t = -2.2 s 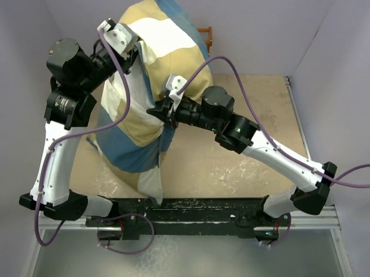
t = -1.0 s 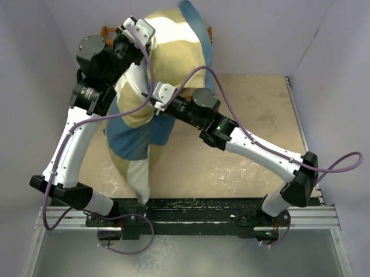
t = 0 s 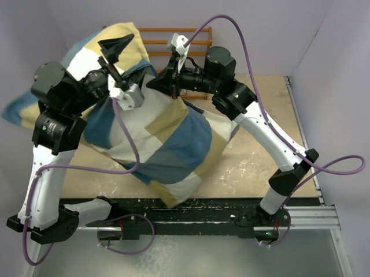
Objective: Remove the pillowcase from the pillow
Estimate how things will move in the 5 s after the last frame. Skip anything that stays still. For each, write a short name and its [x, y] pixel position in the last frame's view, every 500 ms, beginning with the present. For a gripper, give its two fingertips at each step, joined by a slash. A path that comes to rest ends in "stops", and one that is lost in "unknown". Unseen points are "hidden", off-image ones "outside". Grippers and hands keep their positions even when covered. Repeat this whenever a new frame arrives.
blue, tan and cream checked pillowcase: [136, 118] [176, 126] [174, 130] [163, 125] [144, 123] [119, 125] [115, 122] [126, 122] [156, 144] [180, 164] [172, 160]
white pillow: [151, 127] [183, 133] [181, 136] [167, 129] [148, 126] [130, 127] [128, 126] [137, 126] [165, 149] [188, 167] [179, 161]
robot's left gripper: [135, 35]/[149, 63] [149, 65]/[149, 65] [151, 74]/[151, 74] [115, 69]/[115, 69] [84, 73]/[84, 73] [105, 67]/[105, 67] [117, 67]/[117, 67] [135, 75]/[135, 75] [136, 84]/[136, 84] [127, 118]/[127, 118] [122, 123]/[122, 123]
robot's right gripper: [148, 82]/[148, 81] [156, 92]/[157, 92] [154, 105]/[155, 104] [179, 138]/[180, 137] [195, 136]/[195, 136] [173, 121]/[180, 110] [118, 106]/[126, 88] [118, 104]/[126, 81] [134, 108]/[137, 103] [160, 141]/[160, 141] [152, 141]/[157, 132]

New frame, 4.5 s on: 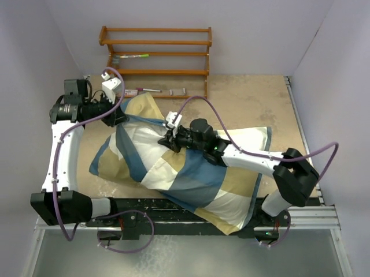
blue, tan and cream checked pillowcase: [180, 164] [172, 160] [167, 158] [166, 158] [170, 157] [179, 155] [187, 159] [186, 161] [185, 162] [186, 160] [188, 155]
white pillow: [188, 167] [179, 161] [175, 158] [174, 158] [179, 158] [188, 158] [194, 162] [193, 163] [193, 164] [194, 162] [197, 157]
robot's left gripper: [127, 117]/[127, 117] [122, 123]/[122, 123] [113, 121]/[113, 121] [108, 103]/[118, 118] [135, 131]/[135, 148] [131, 143]/[131, 143] [124, 143]/[124, 143] [120, 141]/[120, 141] [119, 140]/[119, 140] [118, 142]/[118, 142] [120, 138]/[120, 138]
robot's right gripper: [160, 141]/[160, 140] [152, 141]/[157, 133] [133, 160]/[139, 143] [140, 149]/[142, 145] [143, 148]/[145, 146] [152, 142]/[153, 141] [162, 143]/[163, 141] [133, 137]/[142, 122] [139, 153]/[144, 136] [139, 149]/[142, 141] [152, 131]/[152, 131]

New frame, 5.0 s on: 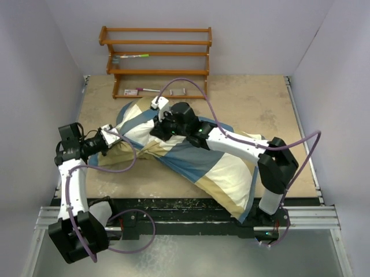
blue, tan and cream checked pillowcase: [188, 155] [196, 152] [200, 137] [195, 140] [195, 144] [198, 144] [201, 143] [198, 135] [189, 148] [190, 166] [190, 172]
white pillow: [197, 157] [206, 154] [210, 142] [206, 145] [206, 147] [206, 148] [213, 147] [211, 141] [203, 153] [200, 169] [200, 174]
robot's left gripper: [120, 138]/[120, 138] [125, 141]/[125, 141] [113, 153]/[113, 153] [109, 97]/[122, 116] [112, 115]/[122, 131] [116, 124]/[116, 124] [122, 131]/[122, 131] [109, 117]/[118, 129] [124, 89]/[133, 108] [135, 115]/[145, 125] [131, 130]/[136, 134]
robot's right gripper: [152, 131]/[152, 131] [164, 127]/[164, 127] [184, 94]/[185, 94] [171, 105]/[172, 104] [168, 108]/[169, 108] [167, 110]/[167, 110] [183, 99]/[183, 99] [186, 97]/[187, 97] [172, 114]/[173, 114] [153, 137]/[153, 137] [148, 144]/[148, 143]

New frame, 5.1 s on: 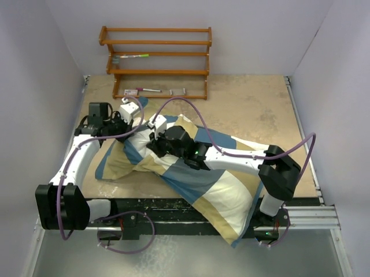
blue, tan and cream checked pillowcase: [190, 172] [189, 165] [188, 161] [179, 147] [170, 133] [198, 135] [202, 156] [200, 165] [198, 167] [197, 167] [195, 169]
white pillow: [199, 174] [200, 167] [200, 162] [193, 144] [189, 128] [209, 138] [206, 161] [204, 170] [202, 173] [200, 174] [197, 176]
robot's left gripper: [132, 133]/[133, 134] [127, 135]/[127, 135] [125, 144]/[125, 144] [125, 141]/[125, 141] [124, 145]/[124, 145] [117, 129]/[126, 143] [122, 96]/[134, 119] [145, 104]/[156, 117] [137, 119]/[140, 121] [136, 132]/[136, 132] [129, 140]/[129, 140]
robot's right gripper: [148, 144]/[148, 143] [165, 139]/[165, 139] [172, 135]/[172, 135] [164, 110]/[165, 110] [165, 107]/[166, 107] [196, 84]/[197, 84] [184, 101]/[184, 101] [164, 117]/[164, 117] [161, 125]/[162, 125] [173, 137]/[173, 137] [164, 138]/[167, 136]

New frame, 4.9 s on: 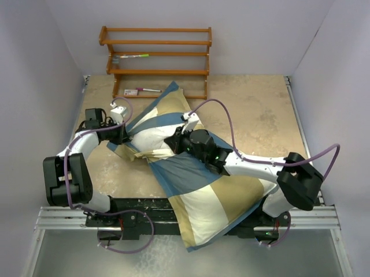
blue, tan and cream checked pillowcase: [195, 168] [192, 170] [192, 170] [192, 170] [192, 170] [189, 163] [182, 142] [173, 122] [150, 108] [183, 151] [192, 157]
white pillow: [198, 175] [195, 178] [195, 178] [195, 178] [195, 178] [193, 170] [187, 148] [180, 128] [164, 118] [189, 152] [193, 159]
robot's left gripper: [129, 139]/[129, 139] [126, 141]/[126, 141] [126, 142]/[126, 142] [126, 142]/[126, 142] [124, 143]/[124, 143] [127, 138]/[127, 138] [131, 134]/[131, 134] [97, 72]/[110, 80] [82, 45]/[102, 62] [109, 78]/[123, 91] [127, 115]/[135, 119]
robot's right gripper: [166, 138]/[167, 138] [136, 126]/[148, 109] [130, 157]/[136, 138] [130, 149]/[135, 129] [136, 141]/[137, 139] [150, 129]/[151, 128] [175, 111]/[175, 111] [167, 69]/[167, 69] [146, 69]/[146, 68] [148, 112]/[148, 112] [148, 122]/[148, 121]

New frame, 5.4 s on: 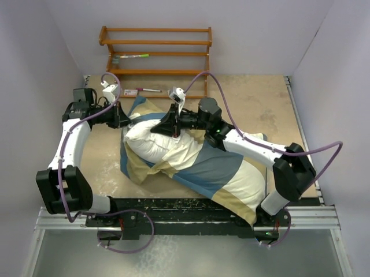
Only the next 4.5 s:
blue, tan and cream checked pillowcase: [194, 160] [195, 162] [192, 162] [174, 153] [164, 152] [165, 163] [167, 175] [162, 143] [158, 126] [157, 126]
white pillow: [195, 162] [197, 161] [197, 154] [189, 141] [185, 137] [189, 148] [192, 159] [187, 146] [184, 137] [185, 136]
robot's left gripper: [132, 122]/[132, 122] [123, 120]/[123, 120] [119, 98]/[119, 98] [76, 7]/[76, 7] [157, 112]/[167, 118] [119, 113]/[131, 125] [141, 165]/[141, 166] [143, 106]/[143, 106] [93, 101]/[110, 106] [103, 127]/[113, 124]
robot's right gripper: [150, 131]/[150, 130] [170, 136]/[171, 135] [192, 129]/[193, 128] [210, 78]/[211, 77] [232, 128]/[232, 129] [231, 123]/[248, 131] [201, 124]/[222, 124] [200, 132]/[217, 133] [223, 125]/[240, 131] [231, 128]/[244, 137]

